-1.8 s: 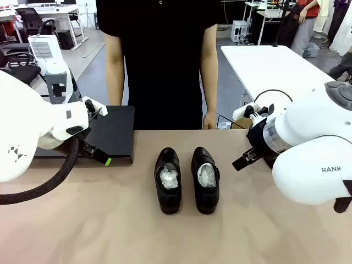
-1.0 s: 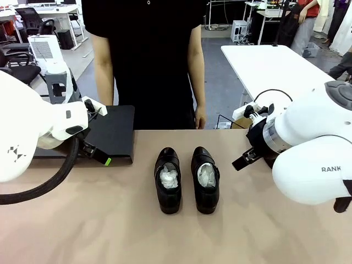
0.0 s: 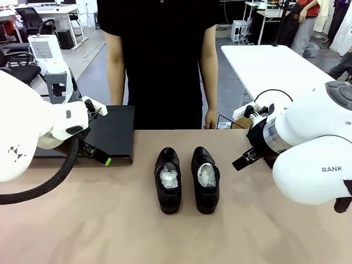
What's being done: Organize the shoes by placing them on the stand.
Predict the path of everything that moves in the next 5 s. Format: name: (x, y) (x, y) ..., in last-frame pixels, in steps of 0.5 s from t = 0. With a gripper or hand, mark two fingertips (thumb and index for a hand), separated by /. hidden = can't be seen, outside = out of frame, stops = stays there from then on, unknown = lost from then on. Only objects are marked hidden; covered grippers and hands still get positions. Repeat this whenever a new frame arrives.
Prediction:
black leather shoe: (168, 180) (168, 180) (168, 180) (168, 180) (168, 180) (168, 180) (168, 173) (169, 138) (175, 83) (183, 66) (178, 67)
hand on the left: outside outside outside outside outside outside outside outside outside (142, 127)/(137, 131) (141, 101)/(138, 109)
hand on the right: (206, 128)/(210, 133) (214, 129)/(218, 133) (214, 128)/(218, 133) (206, 130)/(212, 136) (172, 137)/(190, 156) (157, 154)/(182, 173) (157, 158)/(183, 173) (159, 120)/(183, 142) (170, 60)/(186, 94) (188, 40)/(191, 80) (193, 41)/(185, 82)
robot's left gripper: (109, 162)/(88, 151) (109, 162)/(88, 151) (101, 155)/(79, 145) (64, 133)/(44, 128) (35, 119)/(17, 119) (26, 111)/(12, 116) (23, 111)/(9, 117) stops
robot's right gripper: (258, 153)/(238, 166) (258, 153)/(238, 166) (264, 147)/(243, 158) (296, 124)/(278, 127) (314, 123)/(302, 118) (321, 117)/(313, 114) (321, 113)/(317, 114) (321, 115)/(316, 115) (322, 115)/(317, 115) (320, 115)/(313, 116) (326, 107)/(309, 113)

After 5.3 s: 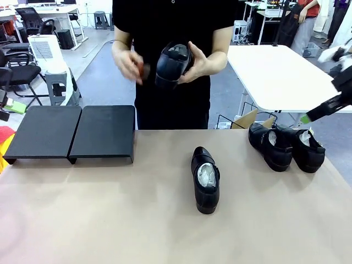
black leather shoe: (173, 65) (173, 45) (177, 51) (173, 62) (167, 66) (167, 71) (163, 59) (157, 42) (158, 43) (160, 53) (161, 64)
black leather shoe: (270, 147) (270, 147) (270, 147) (270, 147) (270, 147) (270, 147) (270, 147) (270, 147) (270, 147) (277, 141) (286, 133)
wooden shoe brush: (142, 70) (151, 41) (161, 33) (161, 43) (164, 39) (168, 45) (166, 41) (162, 33) (147, 46) (151, 46) (160, 42)
hand on the left: (142, 62)/(141, 78) (147, 27)/(147, 42) (163, 20)/(159, 26) (168, 27)/(171, 28) (166, 25)/(179, 25) (173, 29)/(190, 40) (172, 23)/(187, 38) (168, 15)/(180, 31) (146, 30)/(155, 45) (151, 32)/(160, 42) (163, 30)/(174, 32)
hand on the right: (190, 42)/(179, 82) (188, 51)/(156, 53) (191, 54)/(160, 57) (189, 58)/(155, 64) (184, 63)/(152, 73) (183, 67)/(152, 81) (176, 60)/(147, 72) (168, 50)/(141, 59) (167, 51)/(148, 61) (171, 57)/(148, 65) (176, 64)/(147, 68)
robot's right gripper: (325, 111)/(304, 120) (310, 125)/(289, 136) (312, 125)/(290, 136) (300, 127)/(280, 136) (300, 128)/(278, 133) (297, 134)/(281, 137) (294, 140)/(282, 142) (290, 144)/(282, 145) (285, 147)/(284, 147) (291, 139)/(290, 139) (313, 119)/(312, 119)

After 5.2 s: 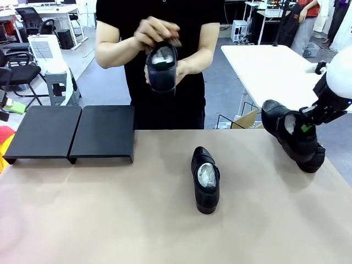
black leather shoe: (162, 68) (164, 73) (174, 69) (179, 67) (186, 44) (185, 45) (177, 91) (168, 136) (161, 174) (162, 176) (162, 178)
black leather shoe: (289, 130) (327, 112) (323, 113) (310, 118) (312, 124) (317, 134) (304, 136) (291, 139) (285, 141) (285, 143) (284, 145)
wooden shoe brush: (164, 40) (168, 47) (163, 54) (154, 88) (141, 115) (142, 116) hidden hidden hidden hidden hidden
hand on the left: (168, 29)/(179, 29) (176, 31)/(189, 41) (170, 40)/(181, 42) (158, 80)/(157, 89) (143, 118)/(138, 122) (142, 120)/(139, 124) (134, 118)/(130, 123) (125, 116)/(122, 122) (124, 114)/(120, 121) outside outside
hand on the right: (178, 67)/(146, 70) (178, 69)/(150, 80) (190, 70)/(158, 78) (196, 69)/(163, 73) (203, 48)/(166, 46) (203, 50)/(164, 47) (186, 85)/(170, 95) (170, 121)/(175, 143) (159, 155)/(175, 181) (167, 143)/(182, 158) (192, 131)/(202, 136)
robot's right gripper: (308, 129)/(307, 129) (346, 113)/(345, 113) outside (336, 118)/(334, 118) (339, 126)/(337, 126) (350, 136)/(347, 136) (348, 138)/(346, 138) (320, 142)/(318, 142) (310, 142)/(308, 141) (309, 145)/(307, 145) (309, 146)/(308, 146)

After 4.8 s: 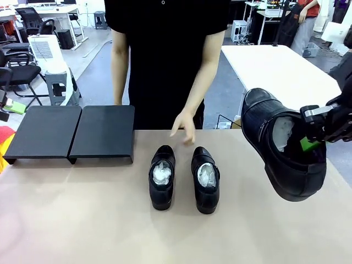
black leather shoe: (284, 144) (283, 146) (238, 147) (221, 148) (189, 162) (138, 181) (132, 183) (115, 177) (102, 187) (101, 192) (101, 192)
hand on the right: (171, 135)/(186, 144) (223, 124)/(227, 124) (228, 114)/(232, 118) (227, 119)/(231, 123) (216, 122)/(219, 131) outside outside outside outside outside outside
robot's right gripper: (309, 145)/(307, 145) (308, 147)/(306, 147) (264, 148)/(262, 148) (243, 149)/(240, 149) (204, 171)/(202, 171) (167, 183)/(164, 183) (149, 185)/(147, 185) (132, 167)/(130, 167) (113, 191)/(111, 191) (117, 188)/(115, 188) (116, 189)/(114, 189)

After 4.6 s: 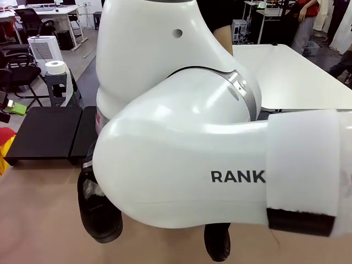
black leather shoe: hidden hidden hidden hidden hidden hidden (219, 82) (207, 75) (191, 65) (182, 56) (184, 52)
black leather shoe: (101, 192) (101, 192) (101, 192) (103, 193) (106, 194) (108, 201) (110, 210) (114, 215) (118, 218) (122, 221) (122, 221)
hand on the right: outside outside outside outside outside outside (201, 67)/(235, 92) (200, 64)/(218, 88) (199, 59)/(198, 83) (201, 57)/(182, 83) (200, 57)/(185, 76)
robot's right gripper: (117, 189)/(115, 189) (116, 189)/(114, 189) (116, 189)/(114, 190) (116, 189)/(114, 190) (119, 193)/(117, 193) (119, 204)/(117, 204) (121, 211)/(120, 211) (128, 213)/(113, 213) (135, 211)/(103, 209) (134, 209)/(98, 205) (135, 209)/(99, 206)

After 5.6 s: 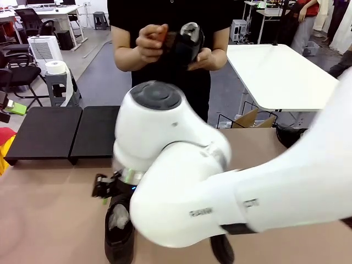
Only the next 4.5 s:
black leather shoe: (186, 47) (188, 59) (190, 71) (183, 73) (176, 73) (170, 73) (164, 73) (177, 43) (185, 39) (174, 59)
wooden shoe brush: (166, 41) (169, 39) (173, 36) (172, 40) (166, 44) (160, 47) (153, 51) (162, 31) (166, 27) (169, 38)
hand on the left: (167, 25)/(163, 30) (172, 25)/(172, 24) (177, 24)/(181, 19) (177, 26)/(187, 25) (171, 29)/(181, 30) (163, 31)/(173, 35) (156, 34)/(166, 40) (162, 15)/(171, 23) (163, 9)/(169, 14) (173, 20)/(184, 25)
hand on the right: (198, 57)/(188, 68) (202, 65)/(181, 68) (207, 74)/(174, 68) (199, 79)/(178, 79) (191, 74)/(176, 83) (183, 67)/(172, 86) (174, 59)/(169, 89) (192, 46)/(176, 66) (199, 49)/(179, 62) (189, 51)/(181, 78)
robot's left gripper: (23, 112)/(9, 118) (23, 112)/(9, 118) (23, 112)/(9, 118) (23, 112)/(8, 118) (27, 126)/(3, 128) (23, 144)/outside (51, 162)/(18, 157) (61, 172)/(25, 167) (108, 220)/(66, 216) (136, 222)/(96, 223)
robot's right gripper: (142, 203)/(106, 200) (198, 180)/(164, 176) (240, 167)/(208, 161) (294, 157)/(264, 158) stops

